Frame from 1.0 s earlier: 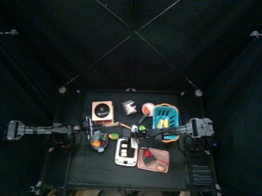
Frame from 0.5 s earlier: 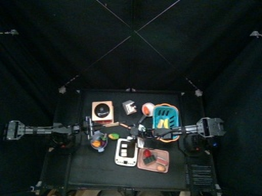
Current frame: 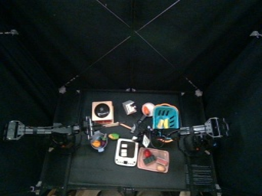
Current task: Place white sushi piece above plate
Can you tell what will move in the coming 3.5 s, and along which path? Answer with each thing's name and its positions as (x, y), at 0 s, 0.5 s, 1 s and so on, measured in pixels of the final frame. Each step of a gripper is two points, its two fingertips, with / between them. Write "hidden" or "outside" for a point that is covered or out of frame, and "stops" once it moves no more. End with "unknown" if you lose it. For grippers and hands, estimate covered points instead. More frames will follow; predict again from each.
robot's right gripper: (134, 141)/(136, 137) (138, 143)/(140, 139) (140, 140)/(143, 137) (141, 140)/(145, 138) (141, 142)/(146, 141) (142, 142)/(146, 142) (140, 142)/(146, 141) (139, 142)/(147, 142)

